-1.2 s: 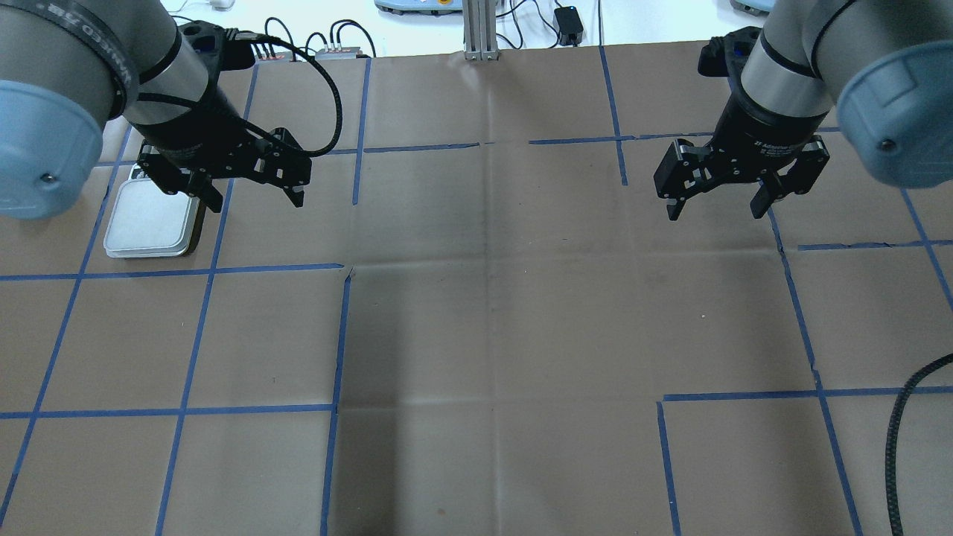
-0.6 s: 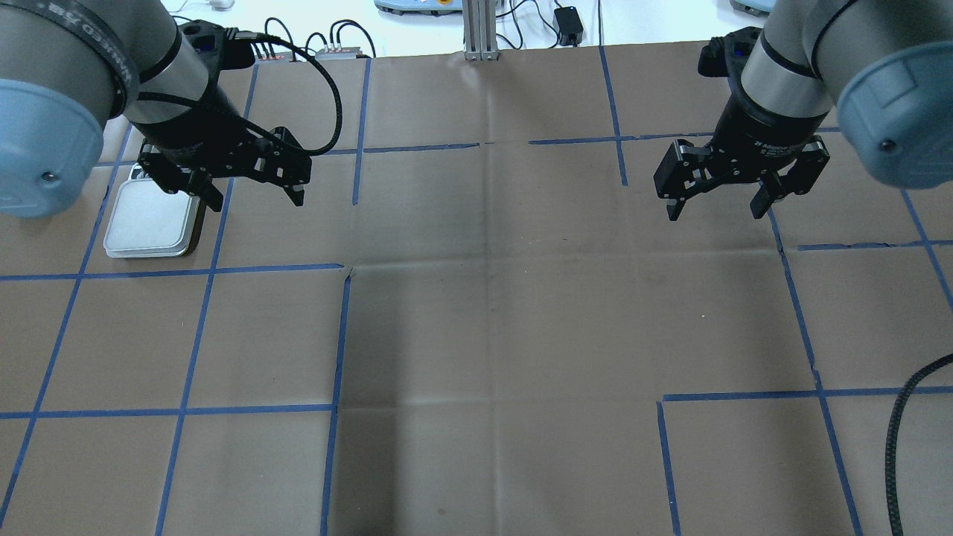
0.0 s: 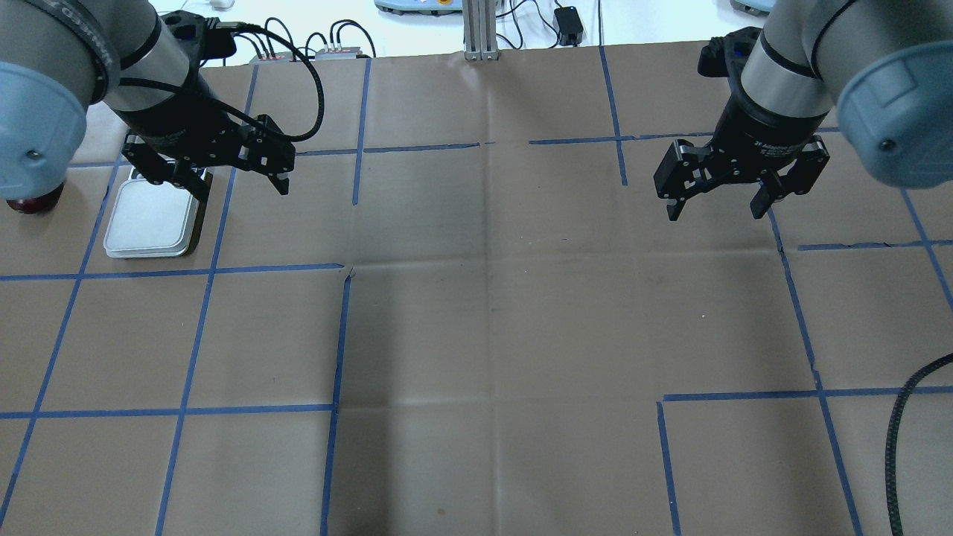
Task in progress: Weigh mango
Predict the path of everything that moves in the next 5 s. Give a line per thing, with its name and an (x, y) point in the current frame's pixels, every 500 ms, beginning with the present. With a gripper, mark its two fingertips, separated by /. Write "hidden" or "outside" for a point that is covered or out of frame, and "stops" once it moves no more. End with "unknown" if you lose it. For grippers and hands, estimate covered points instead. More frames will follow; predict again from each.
red mango: (33, 186) (33, 186) (33, 186) (33, 186) (33, 186) (33, 186) (33, 186) (33, 186) (33, 186) (33, 186) (54, 189)
robot's left gripper: (211, 197)/(284, 190) (189, 193)/(261, 185) (136, 185)/(205, 179) (51, 173)/(114, 168) (9, 151)/(66, 148) outside/(21, 169) outside/(11, 162) outside/(36, 169) (19, 179)/(58, 184) (26, 183)/(54, 186) (10, 177)/(39, 179)

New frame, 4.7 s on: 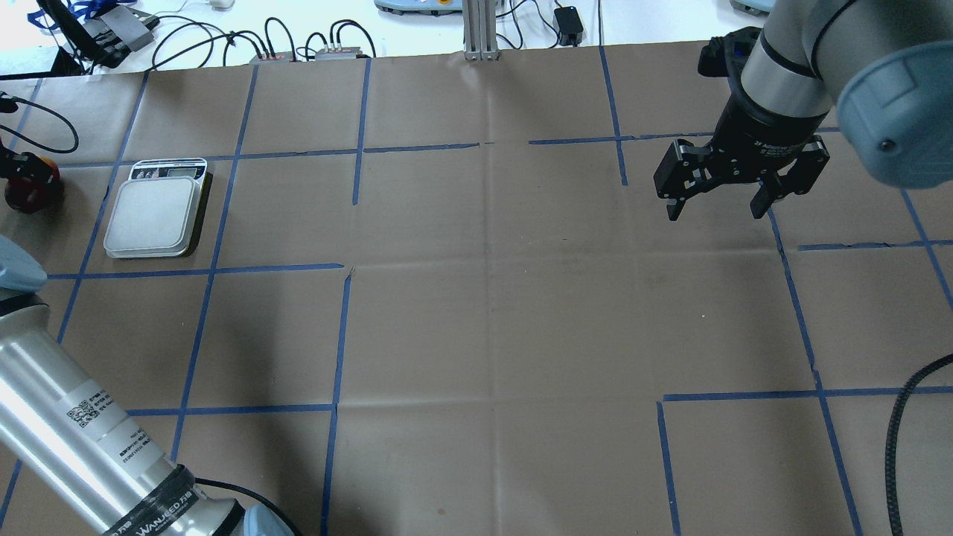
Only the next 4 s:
red mango: (33, 186) (68, 191) (104, 197) (123, 200) (131, 201) stops
robot's left gripper: (21, 179)/(48, 182) (14, 185)/(46, 184) (92, 195)/(125, 191) (126, 200)/(158, 196) (113, 186)/(159, 182) (71, 157)/(125, 151) (91, 140)/(158, 125) (218, 168)/(291, 153) (251, 227)/(325, 215)

